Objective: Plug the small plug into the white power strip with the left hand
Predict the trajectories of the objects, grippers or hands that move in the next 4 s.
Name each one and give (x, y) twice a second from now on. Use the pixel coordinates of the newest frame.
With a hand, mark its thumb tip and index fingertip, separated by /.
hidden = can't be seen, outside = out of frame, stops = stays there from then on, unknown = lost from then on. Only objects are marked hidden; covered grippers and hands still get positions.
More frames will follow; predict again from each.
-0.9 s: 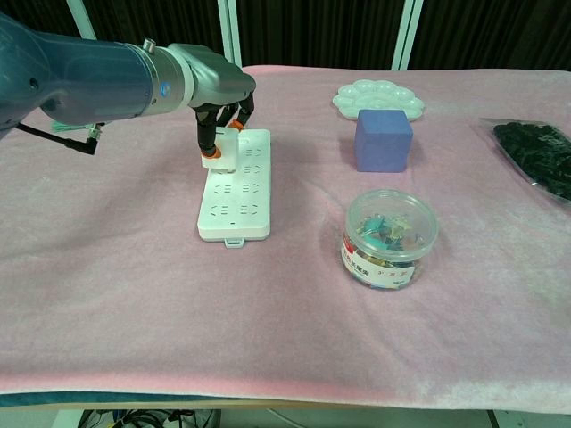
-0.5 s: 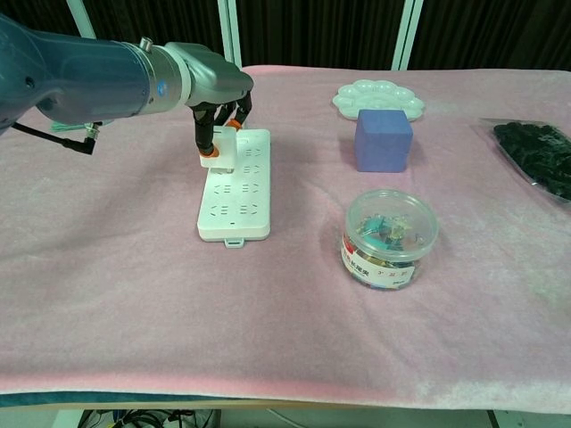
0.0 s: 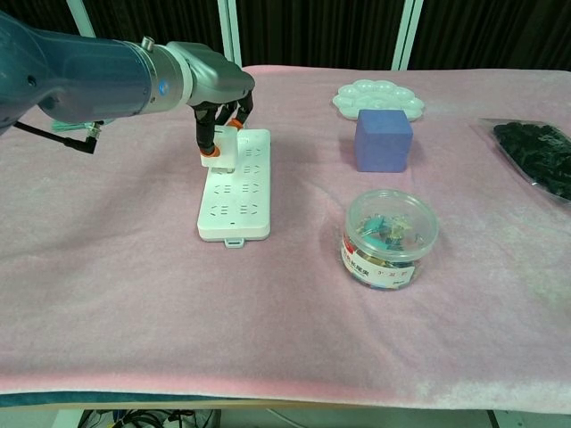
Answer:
robot hand: (212, 154)/(234, 125) (212, 154)/(234, 125) (216, 158)/(237, 129) (222, 162)/(246, 135) (223, 166)/(247, 142) (224, 171)/(247, 148) (213, 175)/(263, 124) (153, 144)/(208, 77) outside

